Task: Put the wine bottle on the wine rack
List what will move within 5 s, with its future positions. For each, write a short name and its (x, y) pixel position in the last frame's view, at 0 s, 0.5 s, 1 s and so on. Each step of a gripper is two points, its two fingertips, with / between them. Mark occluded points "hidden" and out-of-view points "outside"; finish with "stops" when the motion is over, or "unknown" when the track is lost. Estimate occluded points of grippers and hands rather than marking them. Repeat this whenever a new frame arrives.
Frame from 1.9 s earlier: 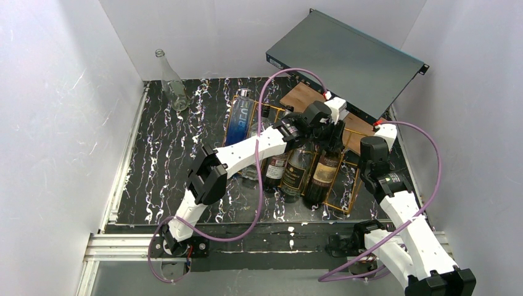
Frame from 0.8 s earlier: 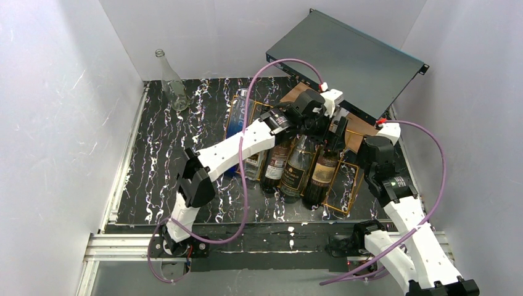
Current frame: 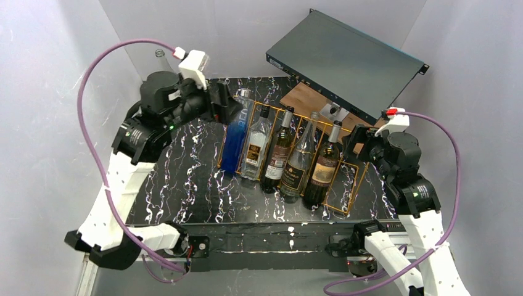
clear glass wine bottle: (173, 86) (173, 86) (173, 86) (173, 86) (173, 86) (173, 90) (179, 115) (189, 150) (217, 177) (234, 190) (239, 191)
left gripper: (234, 119)/(230, 92) (197, 117)/(186, 92) (189, 82)/(168, 67) (186, 68)/(151, 70) (180, 70)/(152, 73) (175, 73)/(159, 75) (178, 100)/(168, 98) (184, 139)/(178, 130) (210, 163)/(214, 154) (229, 178)/(237, 169) (235, 182)/(244, 173)
right gripper: (344, 155)/(357, 128) (323, 151)/(339, 124) (321, 149)/(338, 122) (323, 144)/(339, 117) (325, 141)/(339, 113) (326, 141)/(340, 113) (323, 145)/(338, 117) (319, 152)/(336, 123) (281, 171)/(296, 143) (265, 188)/(264, 162) (269, 193)/(263, 168)

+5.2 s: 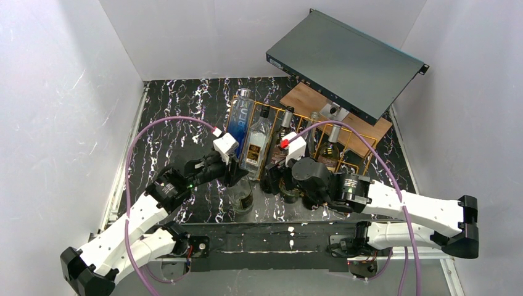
clear glass wine bottle: (240, 191) (243, 192) (242, 192) (242, 192) (242, 192) (242, 192) (242, 192) (244, 193) (259, 197) (282, 192) (302, 187)
left gripper: (235, 182)/(244, 173) (235, 188)/(252, 174) (231, 186)/(251, 170) (215, 163)/(233, 137) (218, 138)/(224, 112) (219, 140)/(224, 118) (217, 142)/(223, 122) stops
right gripper: (272, 193)/(267, 168) (272, 196)/(267, 169) (265, 204)/(252, 185) (252, 203)/(238, 184) (245, 199)/(232, 181) (242, 196)/(230, 180) (241, 193)/(230, 180) (243, 190)/(233, 180) (260, 188)/(250, 177) (285, 180)/(276, 171) (308, 174)/(299, 166)

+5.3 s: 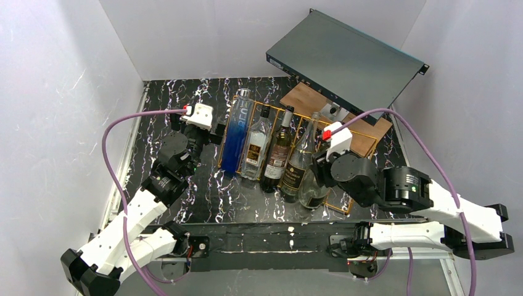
clear glass wine bottle: (315, 185) (340, 183) (342, 185) (344, 184) (346, 181) stops
right gripper: (323, 170)/(313, 163) (350, 166)/(340, 160) (348, 165)/(338, 160) (349, 156)/(337, 153) (360, 148)/(348, 145) (364, 146)/(354, 142) (367, 145)/(356, 142) (368, 145)/(357, 141) (369, 145)/(356, 141) (375, 144)/(350, 139) (378, 147)/(349, 139)

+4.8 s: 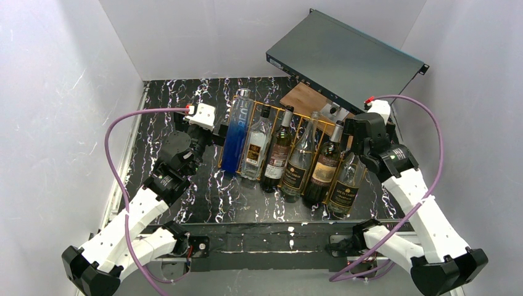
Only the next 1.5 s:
left gripper: (222, 145)/(227, 125) (221, 146)/(223, 124) (189, 140)/(173, 124) (166, 135)/(135, 129)
right gripper: (382, 142)/(345, 138) (374, 153)/(353, 141) (385, 154)/(375, 129) (392, 154)/(392, 121)

